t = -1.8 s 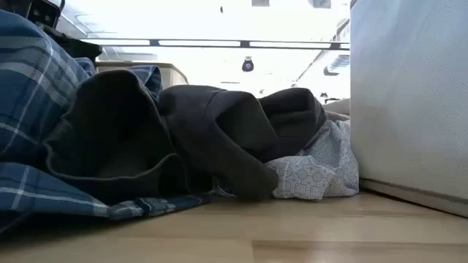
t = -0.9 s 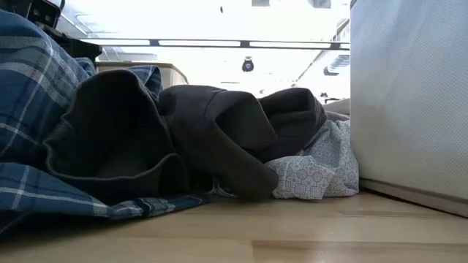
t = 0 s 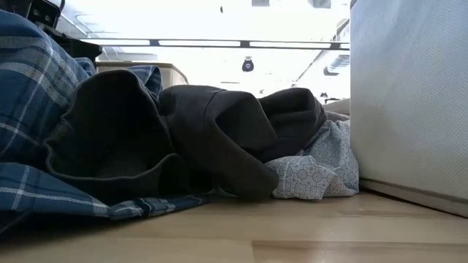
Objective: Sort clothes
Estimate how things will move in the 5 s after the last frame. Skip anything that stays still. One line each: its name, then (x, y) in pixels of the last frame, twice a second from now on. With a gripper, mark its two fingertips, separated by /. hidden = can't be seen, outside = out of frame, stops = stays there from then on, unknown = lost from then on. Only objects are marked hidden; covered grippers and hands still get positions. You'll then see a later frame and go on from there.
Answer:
off-white garment: (328, 131) (328, 131) (328, 131) (328, 131) (328, 131) (325, 133) (315, 118) (290, 62) (291, 45) (292, 28) (300, 15)
robot's left gripper: (100, 49)/(100, 49) (98, 7)/(98, 7) outside outside outside outside outside outside stops
robot's right gripper: (362, 80)/(362, 80) outside (306, 49)/(306, 49) (304, 115)/(312, 116) (303, 121)/(313, 120) (293, 150)/(299, 146) (288, 132)/(289, 132) outside outside outside outside

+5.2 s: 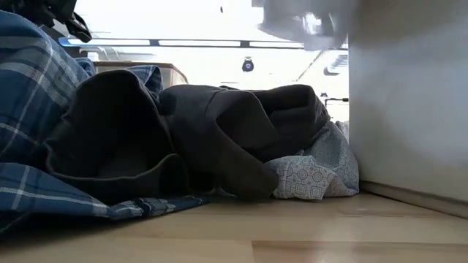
off-white garment: (314, 16) (350, 11) hidden hidden hidden hidden hidden hidden hidden hidden hidden
robot's left gripper: outside outside outside outside outside outside outside outside (112, 10)/(112, 10) (116, 22)/(116, 22) (116, 22)/(116, 22)
robot's right gripper: outside outside outside outside outside outside outside outside outside (289, 76)/(299, 81) (311, 150)/(324, 146)

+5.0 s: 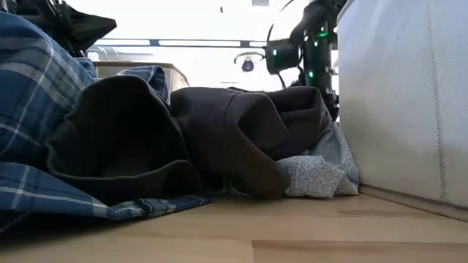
robot's left gripper: (116, 22)/(116, 22) (116, 22)/(116, 22) (116, 22)/(116, 22) (116, 21)/(116, 21) (116, 21)/(116, 21) (116, 20)/(116, 20) (113, 15)/(113, 15) (112, 11)/(112, 11) (112, 12)/(112, 12) (112, 12)/(112, 12) (109, 3)/(109, 3)
robot's right gripper: (311, 150)/(324, 146) (319, 178)/(325, 175) (305, 76)/(306, 77) outside outside outside outside outside outside outside outside

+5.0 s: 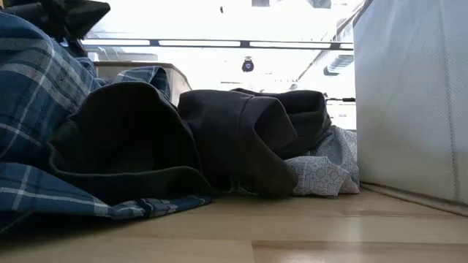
light patterned shirt: (312, 163) (312, 163) (312, 163) (312, 163) (312, 163) (312, 163) (308, 140) (303, 112) (292, 88) (264, 78) (286, 30)
dark gray garment: (192, 142) (192, 142) (192, 142) (192, 142) (192, 142) (192, 142) (203, 141) (217, 140) (223, 143) (218, 149) (219, 149)
blue plaid shirt: (70, 131) (70, 131) (70, 131) (70, 131) (70, 131) (70, 131) (74, 134) (80, 136) stops
robot's left gripper: (109, 3)/(109, 3) outside outside (251, 84)/(257, 82) (234, 137)/(243, 137) (228, 151)/(235, 152) (233, 157)/(234, 157) (261, 53)/(261, 53) outside outside outside
robot's right gripper: outside outside outside/(331, 3) outside/(367, 6) outside outside outside (349, 3)/(349, 10) (288, 30)/(296, 37) (241, 55)/(242, 61) outside

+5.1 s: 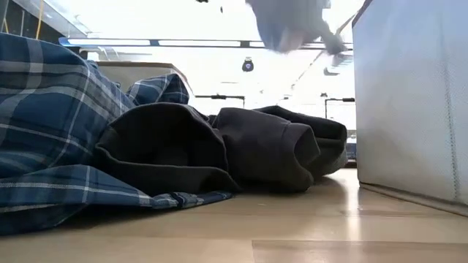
light patterned shirt: (292, 19) (320, 10) (339, 4) hidden hidden hidden hidden hidden hidden hidden hidden
robot's left gripper: (201, 3)/(206, 3) (184, 20)/(191, 20) (178, 8)/(184, 8) (174, 4)/(179, 2) outside outside outside stops
robot's right gripper: outside outside outside outside outside outside outside outside outside outside/(465, 3) (453, 128)/(467, 131)

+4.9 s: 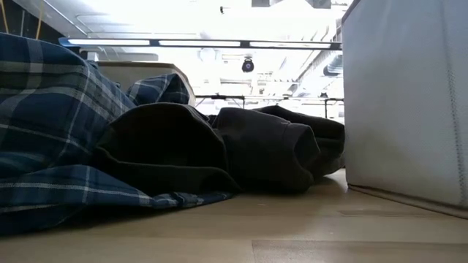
robot's right gripper: (452, 102)/(465, 105) (467, 124)/outside outside (412, 53)/(421, 57) (421, 32)/(422, 33) outside outside outside outside outside outside

